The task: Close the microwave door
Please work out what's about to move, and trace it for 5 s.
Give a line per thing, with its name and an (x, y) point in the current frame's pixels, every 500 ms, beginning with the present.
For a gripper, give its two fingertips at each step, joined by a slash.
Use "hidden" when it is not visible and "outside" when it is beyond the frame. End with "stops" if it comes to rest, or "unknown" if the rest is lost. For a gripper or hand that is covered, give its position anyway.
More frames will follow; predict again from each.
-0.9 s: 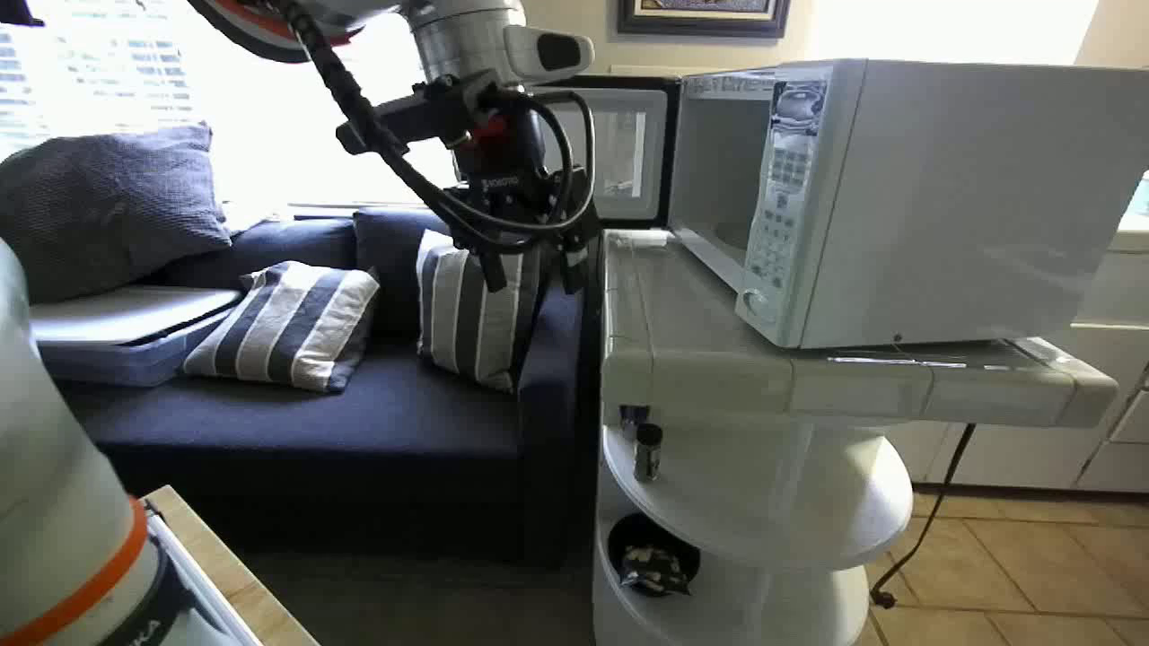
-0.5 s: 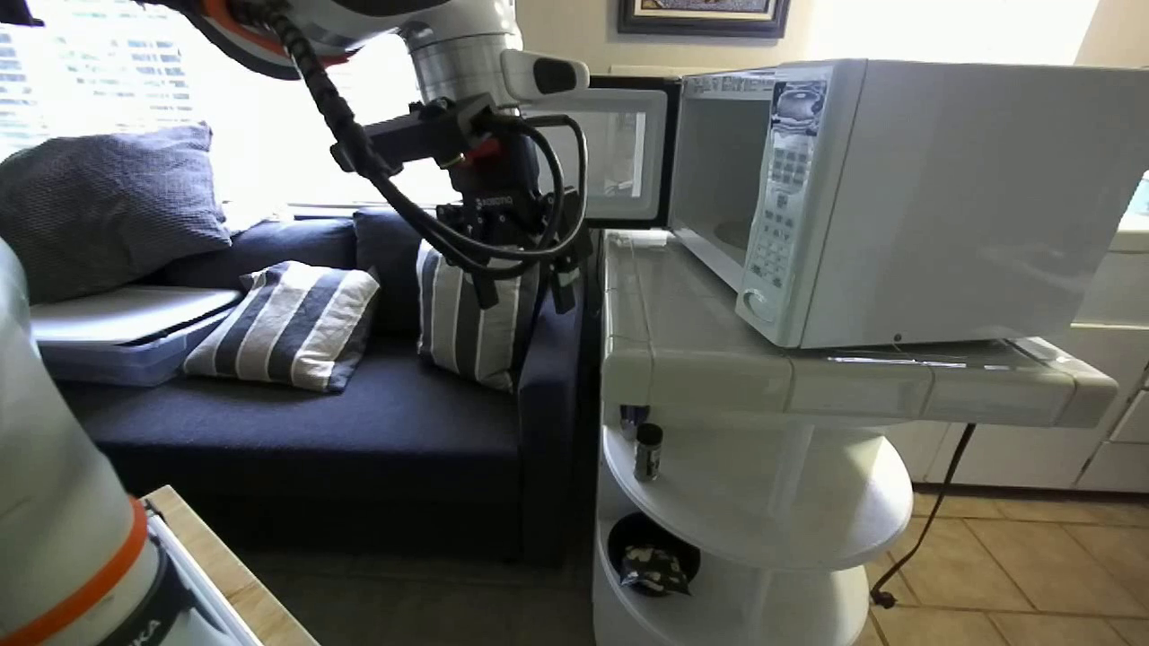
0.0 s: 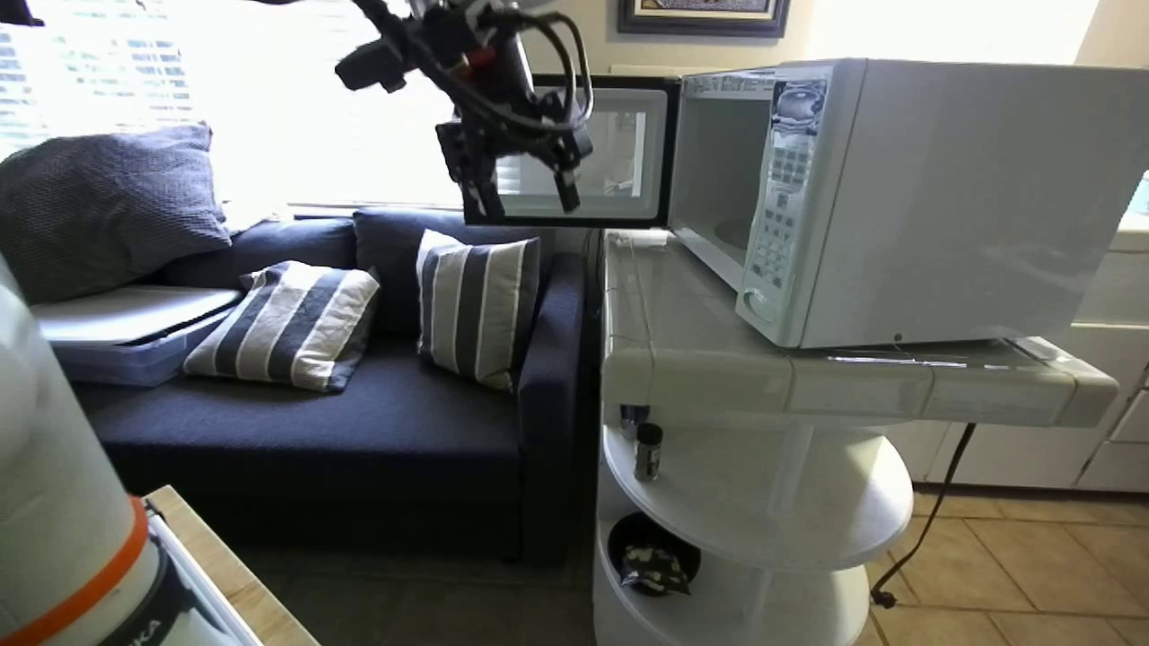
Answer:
gripper: (571, 211)/(502, 221) (520, 15)/(455, 36) outside outside outside/(466, 2) (483, 25)/(483, 25) (486, 25)/(486, 25) (497, 47)/(496, 47) (494, 68)/(494, 68) (494, 82)/(493, 82) (493, 95)/(493, 95)

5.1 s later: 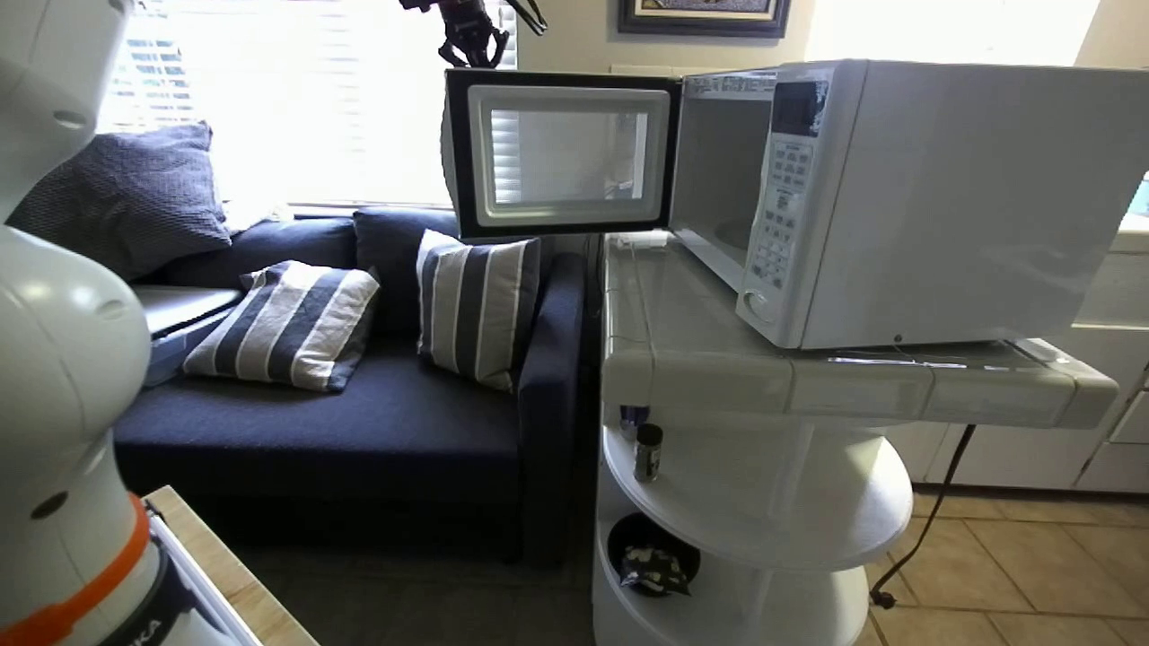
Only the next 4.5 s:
white microwave door: (560, 153) (565, 156) (572, 161) (606, 169) (654, 176) (690, 180) (706, 182) stops
gripper: (493, 95)/(493, 95) (502, 91)/(501, 91) (528, 117)/(528, 117) (563, 144)/(562, 144) (627, 179)/(627, 180) (684, 192)/(684, 192) (722, 186)/(722, 186) (730, 186)/(730, 186) (680, 182)/(680, 182) (616, 141)/(591, 144)

